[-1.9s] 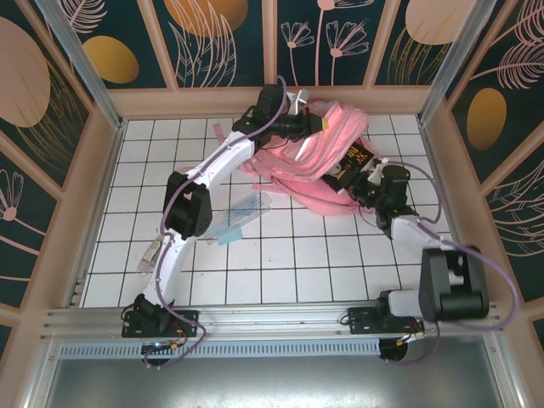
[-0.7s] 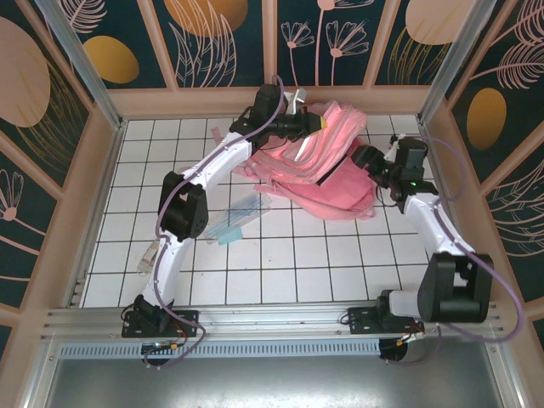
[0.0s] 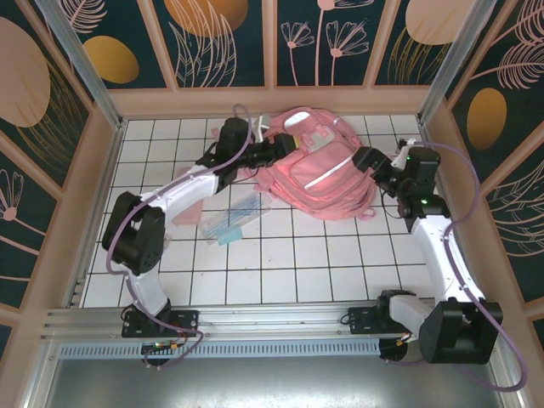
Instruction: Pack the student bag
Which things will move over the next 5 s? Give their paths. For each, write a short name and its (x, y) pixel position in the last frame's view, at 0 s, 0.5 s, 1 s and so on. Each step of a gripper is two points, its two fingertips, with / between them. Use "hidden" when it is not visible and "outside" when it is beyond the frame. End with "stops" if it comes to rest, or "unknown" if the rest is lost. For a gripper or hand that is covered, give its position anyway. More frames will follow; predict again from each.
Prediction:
pink backpack: (310, 163) (310, 163) (310, 163) (311, 163) (314, 163) (314, 162) (313, 161) (312, 159) (316, 157) stops
robot's left gripper: (287, 151)/(298, 144) (259, 179)/(267, 169) (254, 188)/(262, 177) (264, 175)/(265, 174) (271, 170)/(271, 169) (271, 173)/(272, 172) (268, 172)/(268, 172) (272, 175)/(272, 175) (269, 174)/(270, 173) (271, 161)/(276, 151) (271, 187)/(278, 172)
robot's right gripper: (357, 154)/(376, 169) (311, 171)/(330, 181) (280, 188)/(301, 195) (267, 198)/(284, 203) (271, 202)/(284, 204) (277, 194)/(291, 195) (281, 189)/(286, 188) (290, 196)/(290, 196) (317, 210)/(318, 210) (310, 215)/(310, 215) (272, 200)/(272, 200)

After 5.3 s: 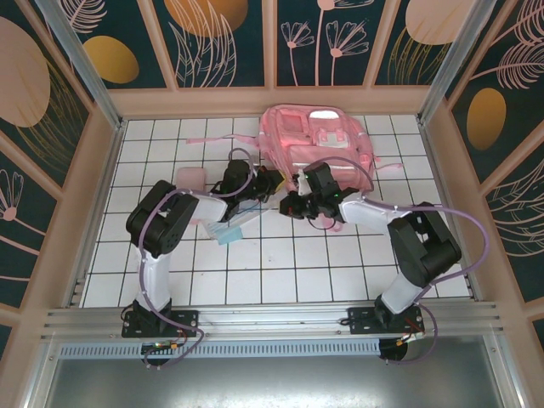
pink backpack: (316, 157) (316, 158) (314, 151) (305, 149) (307, 147) (305, 147) (310, 150) (316, 152) stops
robot's left gripper: (284, 178)/(285, 177) (275, 177)/(275, 177) (270, 160)/(272, 157) (249, 186)/(259, 168) (268, 181)/(269, 180) (260, 175)/(261, 174) (282, 176)/(282, 175) (277, 198)/(287, 182) (273, 193)/(280, 182) (281, 187)/(281, 187) (279, 188)/(279, 188)
robot's right gripper: (279, 210)/(279, 210) (332, 212)/(332, 212) (316, 204)/(316, 204) (266, 184)/(266, 184) (270, 215)/(270, 215) (308, 215)/(308, 215) (282, 206)/(291, 209) (293, 202)/(306, 207) (294, 204)/(307, 209) (290, 199)/(300, 203) (287, 200)/(294, 201)

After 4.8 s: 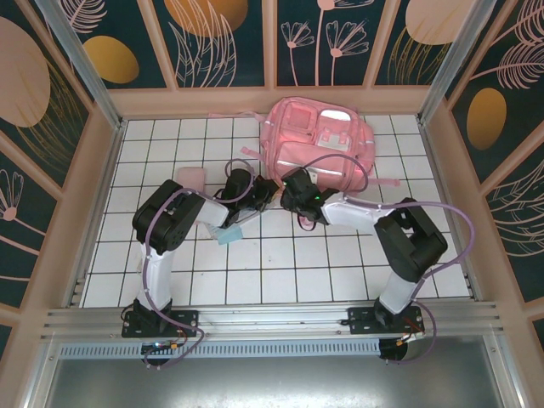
clear pouch with blue pens: (239, 214) (239, 214) (239, 214) (239, 214) (239, 214) (239, 214) (229, 215) (225, 214) stops
robot's left gripper: (279, 188)/(280, 188) (279, 189)/(279, 188) (279, 189)/(280, 188) (280, 189)/(280, 189) (277, 183)/(277, 182) (280, 175)/(280, 174) (251, 177)/(261, 161) (261, 183)/(270, 167) (268, 179)/(268, 179) (265, 175)/(265, 175) (239, 166)/(252, 154)
robot's right gripper: (288, 197)/(295, 200) (290, 202)/(293, 202) (290, 204)/(295, 205) (295, 209)/(298, 210) (304, 211)/(305, 211) (340, 204)/(340, 204) (287, 200)/(287, 200) (278, 193)/(278, 193) (319, 216)/(319, 216) (353, 202)/(353, 202) (335, 180)/(354, 183)

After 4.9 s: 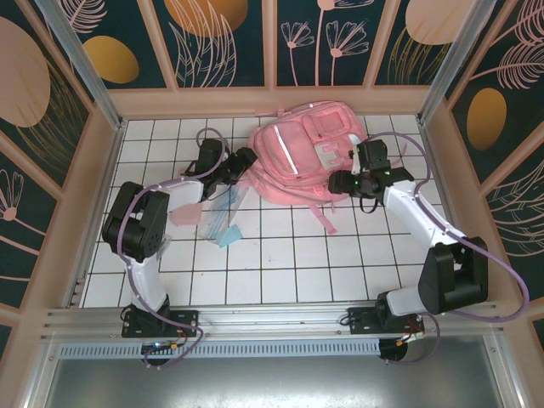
pink backpack: (308, 154) (308, 154) (308, 155) (304, 158) (301, 160) (299, 160) (297, 160) (295, 160) (292, 161) stops
clear pouch with blue pens: (224, 212) (224, 212) (224, 212) (220, 211) (218, 211) (217, 211) (217, 211) (216, 212) (215, 215) (213, 217) (211, 220)
robot's left gripper: (245, 169)/(255, 157) (240, 160)/(255, 151) (257, 180)/(268, 175) (253, 176)/(264, 171) (237, 172)/(252, 169) (269, 166)/(285, 166) (300, 176)/(313, 178) (301, 179)/(312, 182) (302, 180)/(303, 180) (287, 183)/(288, 183) (267, 185)/(268, 185)
robot's right gripper: (334, 185)/(354, 187) (330, 177)/(342, 180) (322, 181)/(334, 184) (304, 185)/(315, 188) (312, 171)/(323, 175) (358, 172)/(372, 182) (350, 182)/(355, 187) (350, 181)/(354, 185) (351, 183)/(353, 185) (346, 183)/(347, 184) (345, 183)/(346, 184)

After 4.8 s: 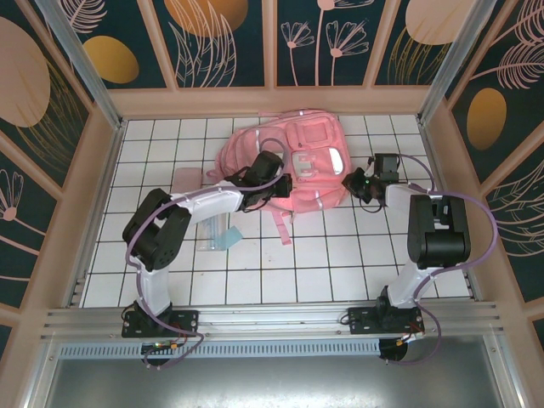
pink backpack: (286, 161) (290, 161) (293, 161) (295, 161) (296, 161) (296, 161) (296, 161) (297, 160) stops
clear pouch with blue pens: (212, 218) (210, 222) (209, 226) stops
robot's left gripper: (285, 183)/(286, 183) (230, 174)/(230, 174) (271, 163)/(282, 161) (276, 185)/(292, 182) (255, 188)/(269, 183) (256, 188)/(270, 183) (256, 188)/(270, 183) (258, 187)/(272, 183) (262, 187)/(275, 183) (265, 186)/(280, 180) (236, 185)/(253, 177)
robot's right gripper: (346, 183)/(347, 183) (372, 180)/(372, 181) (361, 180)/(361, 181) (355, 172)/(365, 181) (298, 195)/(306, 198) (292, 198)/(298, 199) (296, 196)/(296, 196) (301, 186)/(301, 186) (295, 187)/(296, 187) (293, 185)/(293, 185) (292, 178)/(292, 178)

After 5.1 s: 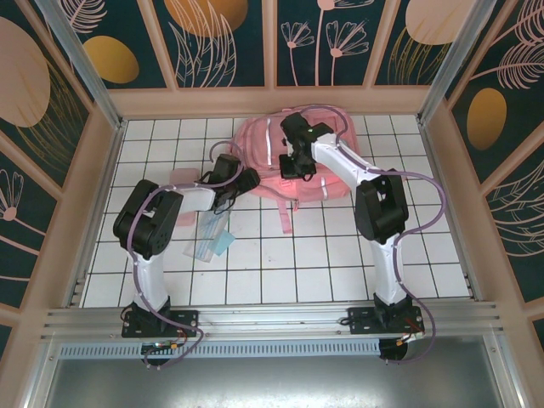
robot's left gripper: (239, 185)/(254, 178) (248, 185)/(258, 180) (248, 192)/(261, 186) (252, 169)/(267, 167) (269, 184)/(281, 185) (271, 191)/(271, 191) (273, 187)/(274, 187) (292, 195)/(292, 195) (307, 188)/(307, 188) (297, 193)/(297, 193) (262, 183)/(263, 183)
robot's right gripper: (290, 177)/(290, 177) (283, 181)/(283, 181) (270, 187)/(274, 187) (292, 173)/(305, 176) (319, 180)/(332, 186) (320, 182)/(333, 189) (333, 189)/(343, 198) (344, 168)/(354, 177) (314, 177)/(321, 186) (310, 183)/(310, 183) (315, 183)/(315, 183)

